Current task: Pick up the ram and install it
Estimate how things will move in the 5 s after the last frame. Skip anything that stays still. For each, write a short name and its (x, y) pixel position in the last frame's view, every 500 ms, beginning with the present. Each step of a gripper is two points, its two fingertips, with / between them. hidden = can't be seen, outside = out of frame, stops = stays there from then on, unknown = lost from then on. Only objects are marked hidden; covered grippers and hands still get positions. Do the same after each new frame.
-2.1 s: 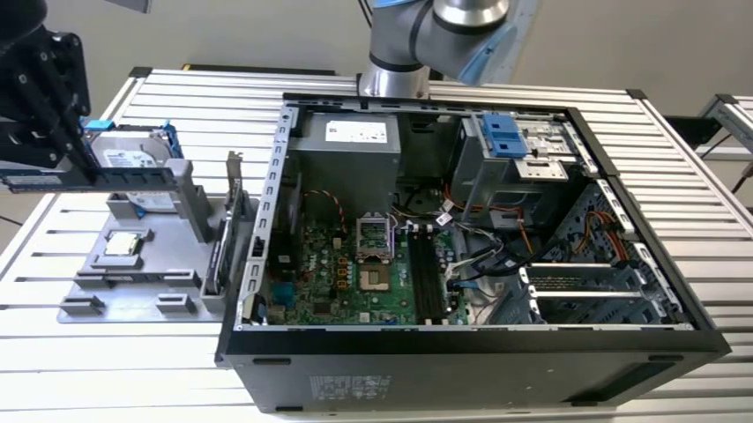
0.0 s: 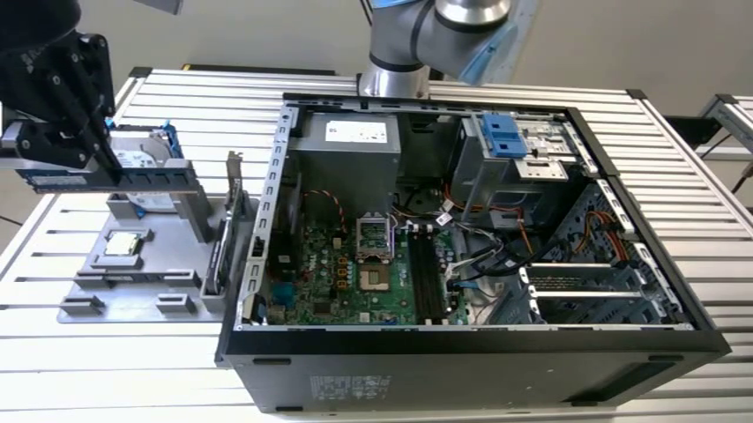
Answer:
RAM stick: (108, 180) (116, 180) (123, 180) (130, 181) (137, 181) (144, 181) (149, 181) (155, 181) (160, 181) (167, 181) (172, 182)
gripper: (109, 177)/(109, 177) (118, 178)/(118, 178) (125, 178)/(125, 178) (131, 178)/(131, 178) (138, 178)/(138, 178) (144, 178)/(144, 178) (150, 178)/(150, 178) (155, 178)/(155, 178) (161, 178)/(161, 178) (166, 178)/(166, 178) (172, 179)/(172, 179)

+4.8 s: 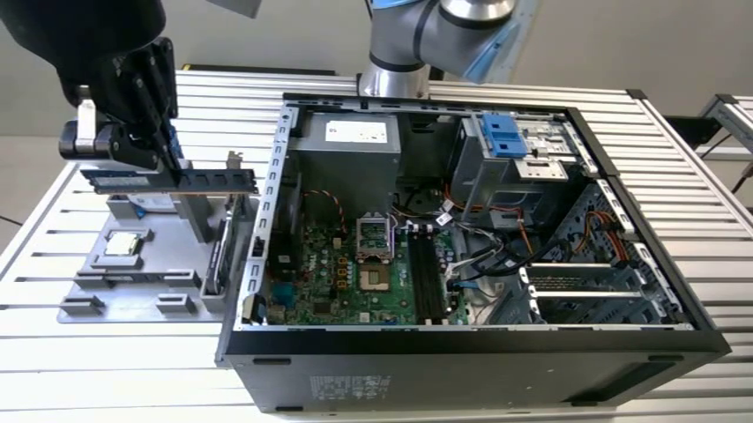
RAM stick: (169, 182) (176, 182) (184, 182) (193, 182) (202, 182) (215, 183) (227, 185) (239, 186) (250, 186) (259, 187) (266, 187)
gripper: (170, 179)/(170, 179) (176, 179)/(176, 179) (183, 179)/(183, 179) (191, 179)/(191, 179) (202, 179)/(202, 179) (214, 180)/(214, 180) (227, 182)/(227, 182) (238, 183)/(238, 183) (248, 183)/(248, 183) (257, 184)/(257, 184) (265, 185)/(265, 185)

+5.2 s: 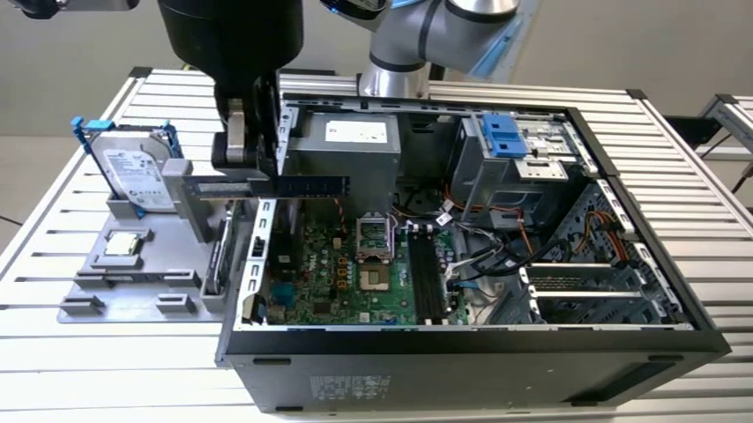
RAM stick: (269, 187) (274, 187) (279, 188) (285, 188) (291, 188) (294, 188) (299, 189) (305, 189) (308, 189) (313, 189) (320, 189)
gripper: (267, 185)/(267, 185) (272, 185)/(272, 185) (277, 185)/(277, 185) (282, 185)/(282, 185) (289, 186)/(289, 186) (292, 186)/(292, 186) (298, 186)/(298, 186) (303, 186)/(303, 186) (306, 187)/(306, 187) (310, 187)/(310, 187) (317, 188)/(317, 188)

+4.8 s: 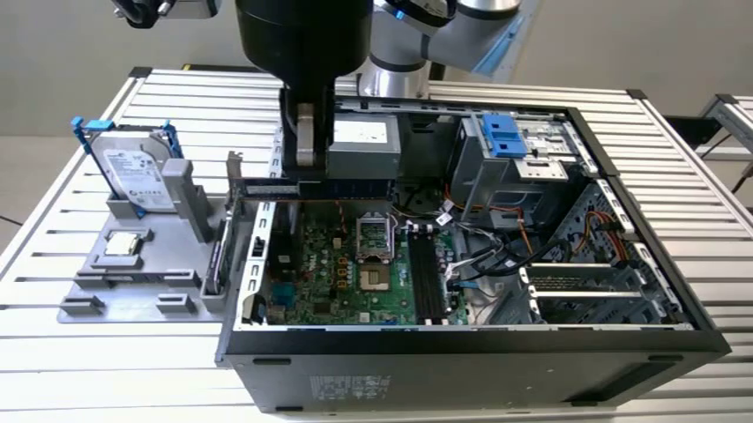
RAM stick: (316, 189) (324, 190) (332, 191) (340, 192) (347, 192) (353, 192) (363, 192) (372, 193) (378, 194) (384, 194) (389, 195)
gripper: (314, 187)/(314, 187) (322, 188)/(322, 188) (331, 188)/(331, 188) (338, 189)/(338, 189) (346, 190)/(346, 190) (353, 190)/(353, 190) (365, 191)/(365, 191) (371, 192)/(371, 192) (377, 192)/(377, 192) (382, 192)/(382, 192) (387, 193)/(387, 193)

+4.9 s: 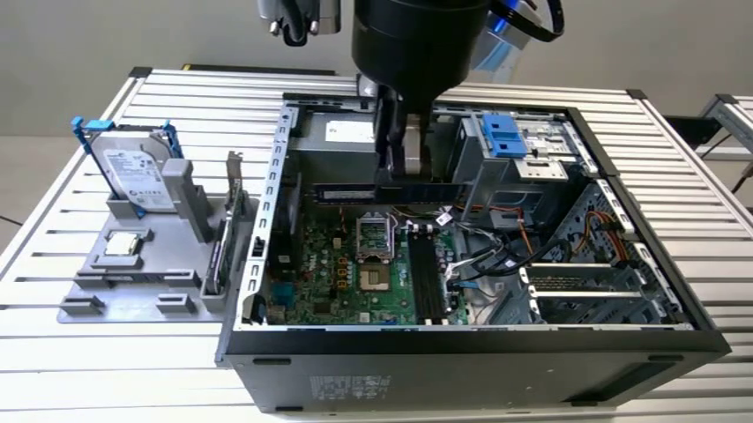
RAM stick: (388, 195) (394, 195) (397, 195) (399, 195) (401, 195) (403, 196) (404, 196) (408, 196) (415, 196) (424, 197) (432, 198)
gripper: (386, 193)/(386, 193) (391, 193)/(391, 193) (394, 193)/(394, 193) (397, 193)/(397, 193) (399, 193)/(399, 193) (400, 193)/(400, 193) (400, 193)/(400, 193) (404, 194)/(404, 194) (411, 195)/(411, 195) (420, 195)/(420, 195) (427, 196)/(427, 196)

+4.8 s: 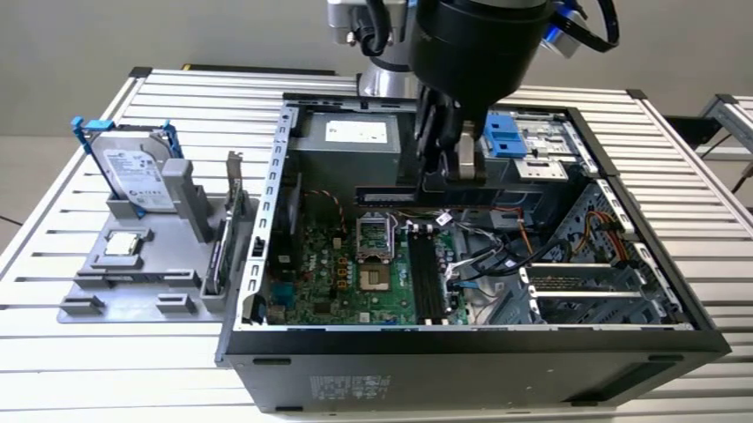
RAM stick: (429, 197) (436, 198) (443, 199) (449, 199) (455, 199) (461, 200) (466, 200) stops
gripper: (425, 196)/(425, 196) (430, 197)/(430, 197) (438, 197)/(438, 197) (447, 197)/(447, 197) (454, 198)/(454, 198) (459, 198)/(459, 198) stops

